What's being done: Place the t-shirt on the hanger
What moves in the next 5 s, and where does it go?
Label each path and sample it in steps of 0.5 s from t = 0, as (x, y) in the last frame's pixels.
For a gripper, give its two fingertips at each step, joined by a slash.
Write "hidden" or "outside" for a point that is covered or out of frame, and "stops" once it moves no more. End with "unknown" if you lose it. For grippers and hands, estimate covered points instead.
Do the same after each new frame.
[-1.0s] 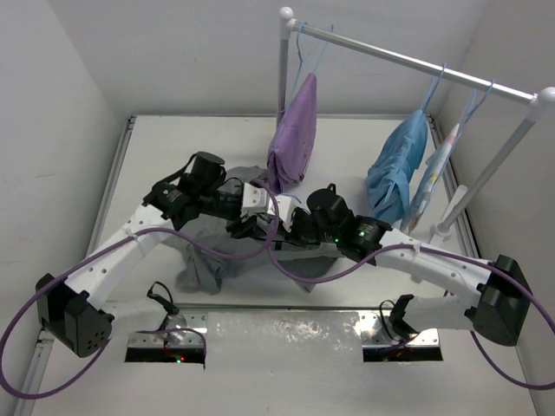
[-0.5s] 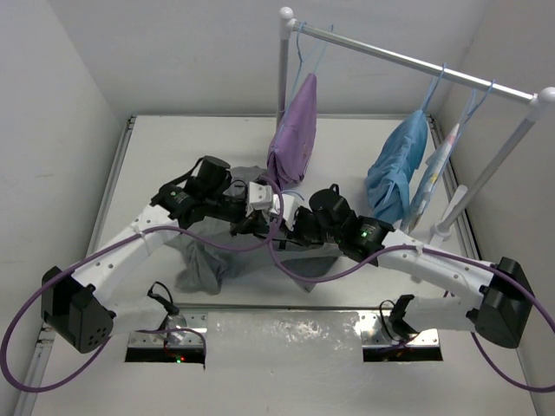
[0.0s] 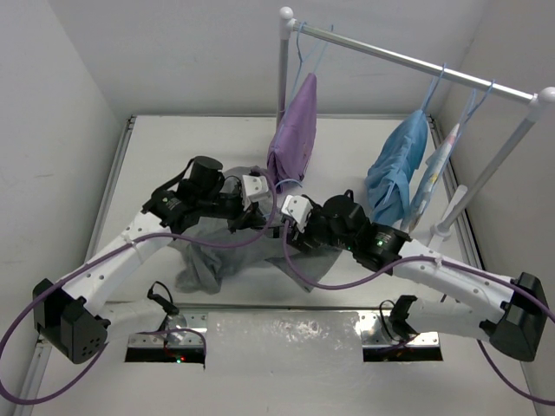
gray t-shirt: (247, 241) (253, 225) (257, 203) (265, 183) (278, 178) (292, 172) (298, 171) (297, 174) (297, 177) (297, 183) (299, 184)
light blue wire hanger: (273, 215) (277, 185) (289, 148) (307, 116) (317, 103) (328, 91) (335, 86) (336, 90) (337, 93) stops
purple shirt on hanger: (293, 139) (293, 139) (293, 139) (293, 139) hidden hidden hidden (289, 127) (291, 127) stops
robot's left gripper: (266, 220)/(266, 223) (264, 202)/(265, 204) (280, 153)/(281, 155) (297, 127)/(299, 129) (303, 120)/(305, 122) (321, 101)/(323, 102) (330, 90)/(332, 91) (333, 98)/(339, 101) (318, 115)/(335, 129) (314, 153)/(328, 169) (269, 133)/(288, 152)
robot's right gripper: (284, 237)/(293, 214) (309, 224)/(334, 197) (318, 222)/(346, 199) (323, 219)/(352, 198) (323, 220)/(352, 200) (324, 219)/(354, 199) (324, 223)/(354, 203) (326, 226)/(356, 206) (327, 228)/(356, 208) (329, 229)/(359, 211) (327, 234)/(357, 215)

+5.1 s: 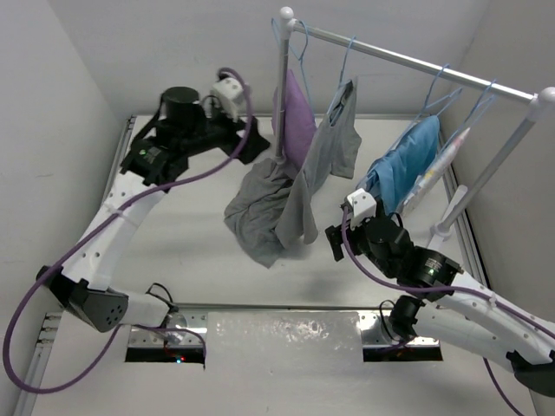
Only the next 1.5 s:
robot's left gripper: (249, 127)/(271, 145) (198, 161)/(221, 171) (182, 188)/(205, 196) (184, 196)/(206, 204)
robot's right gripper: (328, 235)/(358, 216) (337, 257)/(367, 243) (339, 266)/(369, 253) (341, 265)/(371, 253)

